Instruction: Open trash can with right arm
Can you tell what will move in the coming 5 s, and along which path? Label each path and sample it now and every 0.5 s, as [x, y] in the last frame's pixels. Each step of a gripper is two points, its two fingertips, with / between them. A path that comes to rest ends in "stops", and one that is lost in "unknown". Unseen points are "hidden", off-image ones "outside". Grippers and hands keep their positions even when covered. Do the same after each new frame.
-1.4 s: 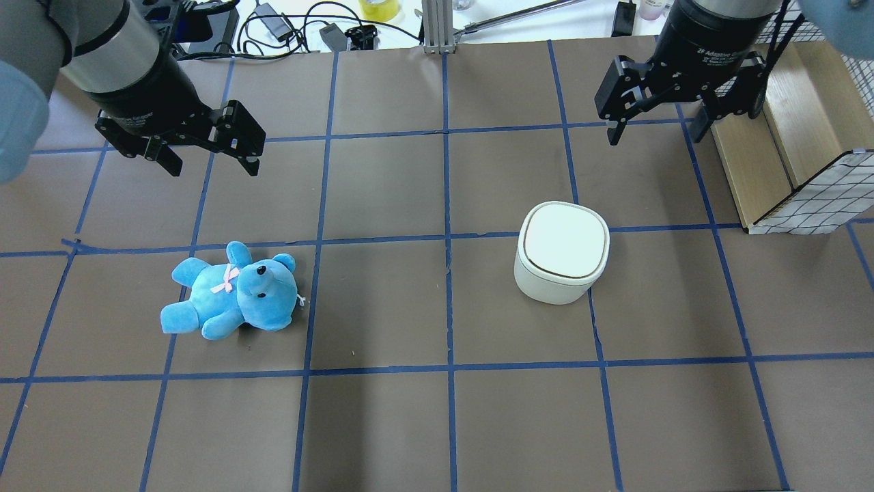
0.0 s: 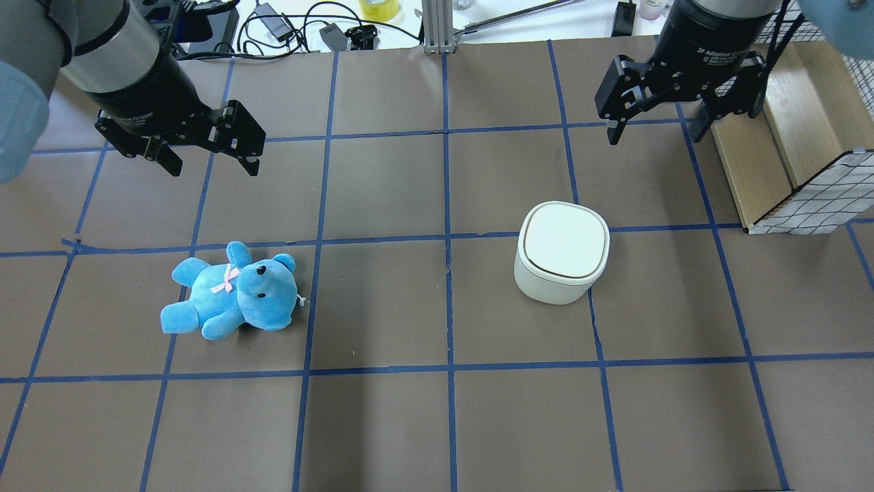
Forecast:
robot's right gripper: [615, 138]/[690, 136] [602, 136]/[678, 138] [574, 161]/[612, 165] [571, 202]/[571, 202] [566, 213]/[566, 213] [569, 224]/[569, 224] [572, 236]/[572, 236] [572, 242]/[572, 242] [573, 247]/[573, 247] [582, 230]/[582, 230] [600, 192]/[600, 192]

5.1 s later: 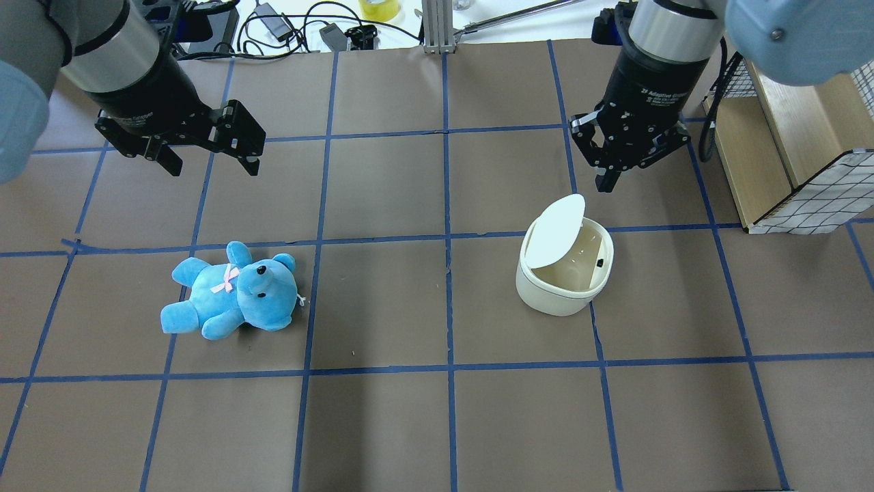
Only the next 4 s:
robot's right gripper: [602, 188]/[603, 188] [607, 161]/[644, 161] [601, 113]/[677, 107] [618, 110]/[695, 106] [634, 110]/[710, 103] [633, 123]/[710, 115] [629, 154]/[707, 148] stops

